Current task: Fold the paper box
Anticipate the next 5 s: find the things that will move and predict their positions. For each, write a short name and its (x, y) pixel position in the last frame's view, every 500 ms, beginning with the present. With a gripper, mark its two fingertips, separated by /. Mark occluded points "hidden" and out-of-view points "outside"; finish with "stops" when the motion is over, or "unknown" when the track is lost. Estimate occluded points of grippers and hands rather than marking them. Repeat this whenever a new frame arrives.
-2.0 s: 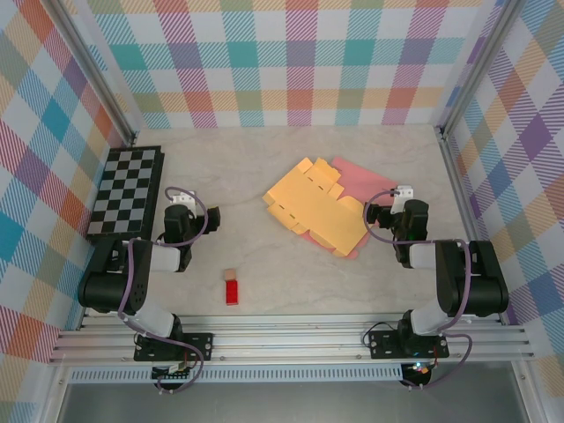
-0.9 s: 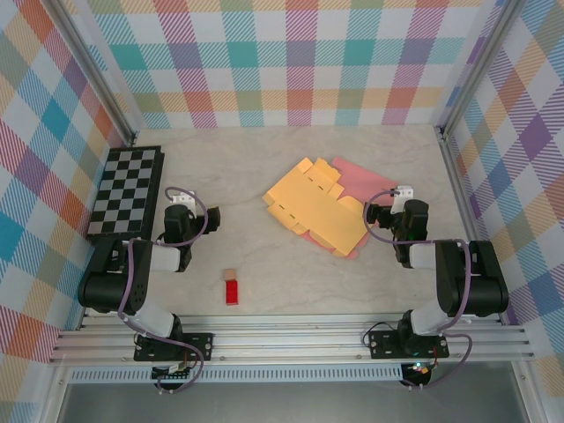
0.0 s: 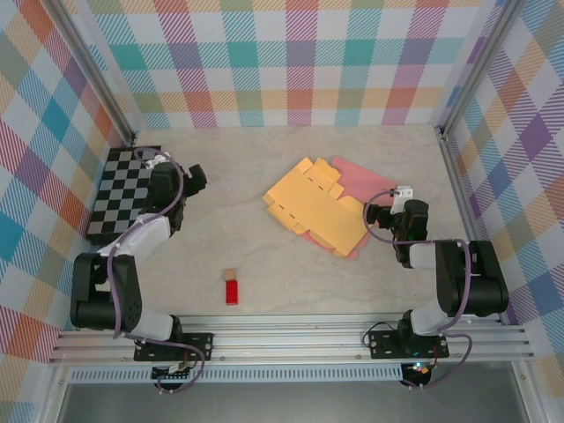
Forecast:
yellow paper box: (316, 205) (316, 205) (316, 205) (300, 194) (284, 183) (282, 189) (289, 208) (289, 212) (286, 216) (282, 198) (282, 204)
robot's left gripper: (165, 183)/(194, 171) (249, 215)/(275, 203) (265, 231)/(287, 218) (274, 190)/(274, 190) (238, 153)/(238, 153) (243, 188)/(243, 188) (248, 197)/(248, 197) (249, 201)/(249, 201) (246, 200)/(246, 200) (232, 191)/(245, 200) (219, 180)/(235, 190)
robot's right gripper: (370, 202)/(398, 201) (354, 156)/(384, 153) (337, 184)/(366, 180) (336, 180)/(364, 174) (320, 144)/(335, 126) (305, 163)/(309, 139) (306, 167)/(307, 143) (309, 170)/(310, 153) (312, 173)/(312, 163) (321, 171)/(321, 170) (315, 176)/(315, 175)

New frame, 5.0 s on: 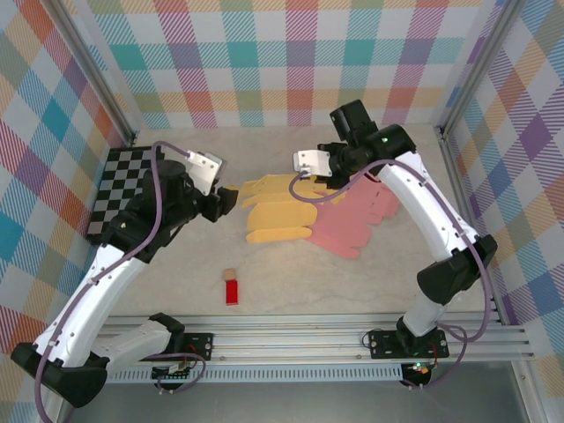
yellow paper box: (282, 204) (289, 214) (290, 216) (290, 218) (291, 220) (293, 224) (295, 231) (298, 237) (299, 241) stops
robot's left gripper: (219, 180)/(236, 189) (242, 168)/(256, 180) (255, 174)/(267, 187) (270, 179)/(275, 186) (276, 182)/(276, 182) (248, 172)/(259, 177) (250, 226)/(259, 225) (257, 231)/(270, 229) (264, 231)/(270, 230) (274, 233)/(276, 233) (280, 239)/(289, 242)
robot's right gripper: (315, 176)/(315, 175) (313, 178)/(313, 178) (312, 179)/(312, 179) (313, 182)/(312, 181) (314, 183)/(314, 183) (316, 183)/(316, 183) (321, 200)/(321, 200) (322, 204)/(322, 203) (322, 206)/(322, 205) stops

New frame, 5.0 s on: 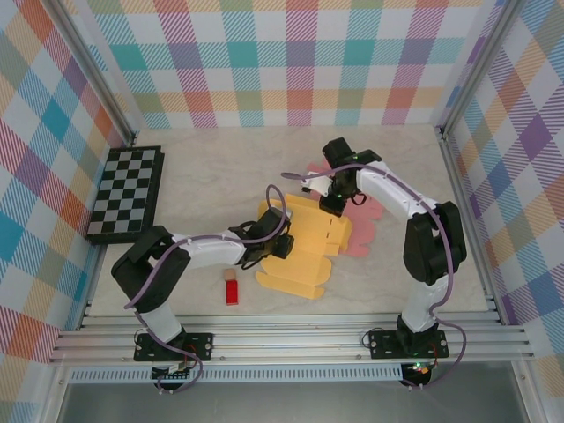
yellow paper box: (301, 243) (300, 235) (308, 240) (312, 243) (316, 246) (317, 246) (313, 241) (310, 236) stops
robot's left gripper: (280, 239)/(289, 242) (255, 220)/(270, 223) (225, 222)/(239, 221) (242, 232)/(253, 232) (260, 241)/(269, 244) (270, 246)/(279, 249) (273, 245)/(283, 249) (237, 225)/(251, 228) (249, 223)/(260, 227) (261, 225)/(271, 231) (268, 224)/(278, 230)

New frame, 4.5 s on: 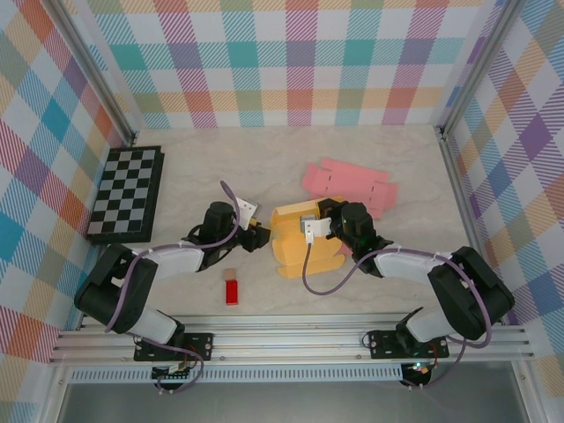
yellow paper box: (308, 235) (309, 236) (310, 237) (310, 238) (307, 238) (303, 238) (300, 238) (292, 237) (287, 238) stops
robot's left gripper: (261, 225)/(271, 231) (268, 224)/(278, 230) (268, 226)/(278, 233) (273, 226)/(283, 232) (276, 224)/(287, 230) (271, 217)/(284, 221) (272, 215)/(275, 216) (264, 210)/(266, 210) (264, 211)/(265, 211) (264, 212)/(268, 214) (260, 217)/(268, 221)
robot's right gripper: (318, 203)/(318, 203) (318, 203)/(318, 203) (316, 204)/(316, 204) (316, 204)/(316, 204) (317, 205)/(317, 204) (317, 205)/(317, 205) (316, 206)/(316, 206) (320, 199)/(325, 186) (307, 198)/(318, 189) (305, 213)/(315, 206) (305, 213)/(314, 207)

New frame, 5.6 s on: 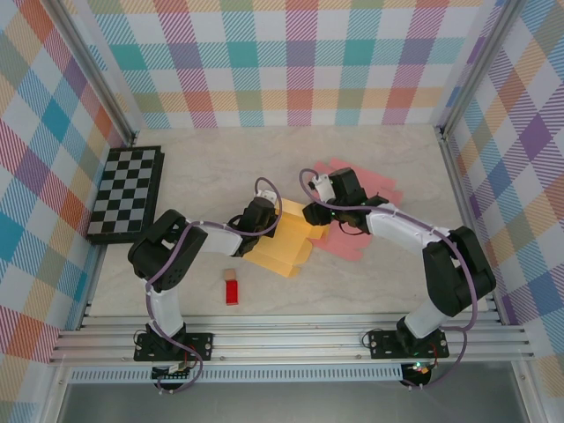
yellow paper box: (285, 234) (284, 231) (284, 231) (284, 231) (284, 232) (284, 232) (283, 231) (282, 229) (280, 226) (278, 223) (276, 222)
robot's left gripper: (265, 212)/(266, 213) (261, 216)/(262, 216) (260, 216)/(262, 216) (260, 216)/(262, 217) (261, 217)/(262, 217) (261, 217)/(262, 217) (261, 217)/(262, 217) (259, 217)/(261, 217) (250, 217)/(251, 217) stops
robot's right gripper: (306, 212)/(316, 207) (308, 194)/(321, 192) (300, 202)/(312, 203) (300, 203)/(313, 205) (304, 203)/(318, 205) (302, 204)/(315, 207) (301, 208)/(305, 210) (302, 208)/(311, 211) (298, 217)/(306, 219) (310, 205)/(314, 207) (308, 206)/(312, 207)

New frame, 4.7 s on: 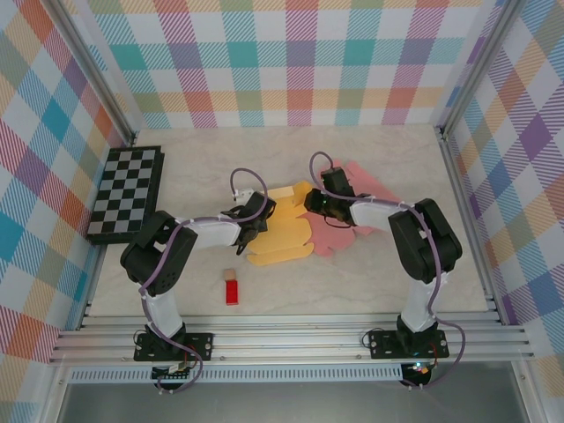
robot's right gripper: (307, 202)/(311, 203) (314, 210)/(317, 211) (306, 206)/(309, 207) (290, 210)/(292, 211) (286, 210)/(288, 210) (286, 212)/(286, 212) (295, 211)/(301, 213) (324, 174)/(333, 167) (315, 193)/(317, 181) (305, 206)/(305, 195) (302, 214)/(304, 204)

